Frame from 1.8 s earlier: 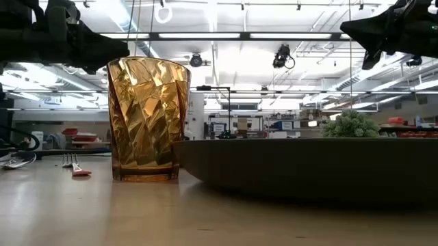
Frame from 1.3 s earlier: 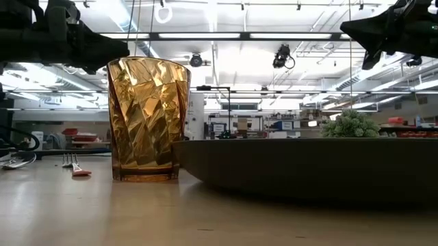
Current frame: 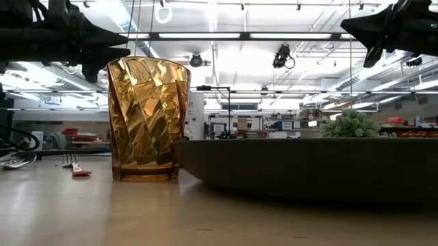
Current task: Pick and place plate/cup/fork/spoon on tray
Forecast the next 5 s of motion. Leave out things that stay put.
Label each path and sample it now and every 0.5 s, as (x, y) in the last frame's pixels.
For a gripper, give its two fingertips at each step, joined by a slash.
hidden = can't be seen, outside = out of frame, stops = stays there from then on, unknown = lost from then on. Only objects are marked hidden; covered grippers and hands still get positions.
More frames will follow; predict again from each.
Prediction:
amber faceted cup: (148, 119) (148, 119) (148, 119) (148, 119) (148, 119) (148, 119) (148, 119) (148, 119) (144, 117) (159, 115) (211, 119)
robot's left gripper: (130, 50)/(127, 39) (129, 47)/(124, 36) (127, 70)/(120, 57) (137, 74)/(129, 58) (137, 79)/(131, 62) (137, 83)/(136, 64) (155, 77)/(155, 64) (156, 101)/(155, 92) (157, 100)/(156, 99) (160, 79)/(160, 79) (220, 89)/(220, 89)
robot's right gripper: (344, 23)/(344, 23) (347, 16)/(347, 17) (346, 12)/(345, 12) (344, 13)/(343, 13) (348, 7)/(348, 7) stops

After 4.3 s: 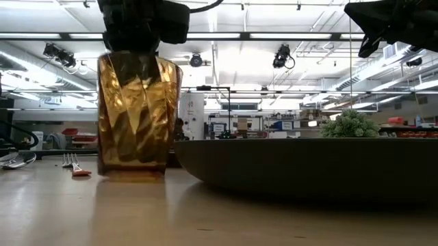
amber faceted cup: (138, 114) (190, 118) (243, 121) (245, 126) (246, 131) (251, 134) (263, 134) (274, 135) (283, 135) (287, 135) (288, 136)
robot's left gripper: (151, 95)/(151, 95) (201, 72)/(201, 72) (238, 110)/(238, 110) (242, 124)/(244, 123) (224, 102)/(226, 99) (215, 139)/(217, 138) (240, 139)/(243, 139) (255, 140)/(260, 140) (271, 135)/(276, 134) (281, 138)/(286, 135) (284, 131)/(290, 129)
robot's right gripper: (347, 9)/(347, 9) (348, 8)/(347, 9) (348, 7)/(347, 8) (348, 7)/(347, 8) (348, 7)/(347, 8) (350, 5)/(349, 5) (350, 4)/(350, 4) (351, 1)/(351, 1) outside (332, 35)/(332, 35) (333, 29)/(333, 29)

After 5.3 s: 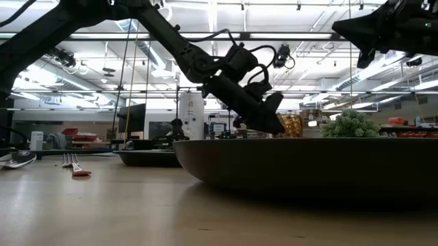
robot's left gripper: (278, 131)/(284, 130) (280, 141)/(285, 139) (277, 135)/(283, 134) (271, 144)/(275, 144) (254, 122)/(255, 123) (229, 105)/(229, 104) (219, 91)/(219, 90) (196, 109)/(196, 107) (155, 118)/(156, 115) (131, 119)/(133, 117) (164, 132)/(182, 119)

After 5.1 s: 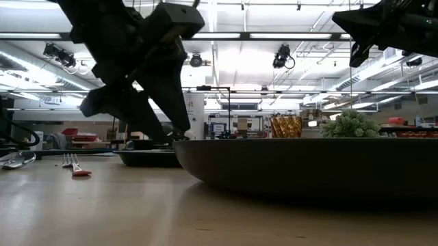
dark round plate: (327, 170) (323, 171) (320, 173) (317, 176) (314, 170) (310, 155) (300, 147) (285, 139) (267, 129) (272, 142) (279, 148)
robot's left gripper: (167, 140)/(186, 127) (178, 167)/(193, 158) (181, 166)/(188, 162) (187, 164)/(187, 164) (190, 143)/(190, 143) (198, 132)/(198, 132) (205, 129)/(205, 128) (212, 131)/(212, 131) (213, 132)/(214, 131) (216, 144)/(217, 143) (224, 138)/(230, 133)
robot's right gripper: (334, 18)/(334, 19) (336, 14)/(336, 14) (336, 14)/(335, 14) (336, 13)/(336, 14) (336, 13)/(336, 14) (336, 13)/(336, 14) (336, 13)/(336, 14) (336, 13)/(336, 14) (337, 11)/(336, 11) (339, 5)/(339, 5) outside

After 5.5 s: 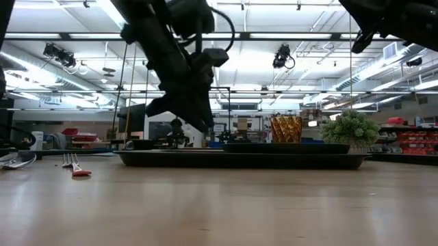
fork with red handle: (76, 167) (76, 167) (76, 167) (76, 167) (75, 167) (74, 169) (75, 168) (59, 161) (62, 145) (109, 118) (181, 133)
robot's left gripper: (205, 129)/(212, 125) (182, 128)/(190, 123) (82, 149)/(95, 147) (63, 150)/(85, 150) (60, 169)/(83, 169) (65, 175)/(79, 175) (66, 176)/(68, 176) (59, 165)/(60, 165) (65, 148)/(67, 148) (113, 123)/(114, 123) (185, 134)/(186, 133)
robot's right gripper: outside (340, 1)/(340, 1) (338, 8)/(338, 8) (344, 8)/(344, 8) outside outside stops

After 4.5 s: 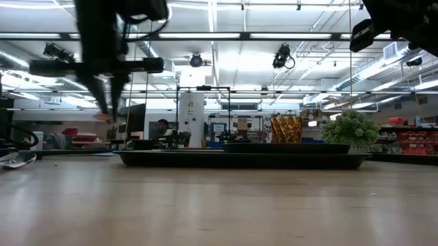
fork with red handle: (109, 118) (181, 133) (191, 144) (196, 153) stops
robot's left gripper: (113, 123)/(114, 123) (185, 134)/(186, 133) (205, 144)/(206, 143) (199, 152)/(200, 152) (196, 153)/(203, 152) (196, 132)/(202, 131) (120, 124)/(126, 125) (59, 117)/(66, 118) outside outside (10, 121)/(18, 123)
robot's right gripper: outside outside outside outside outside (333, 16)/(332, 17) (328, 24)/(328, 24) (325, 32)/(325, 33) (324, 33)/(324, 33) (323, 35)/(323, 35) (324, 41)/(324, 41)

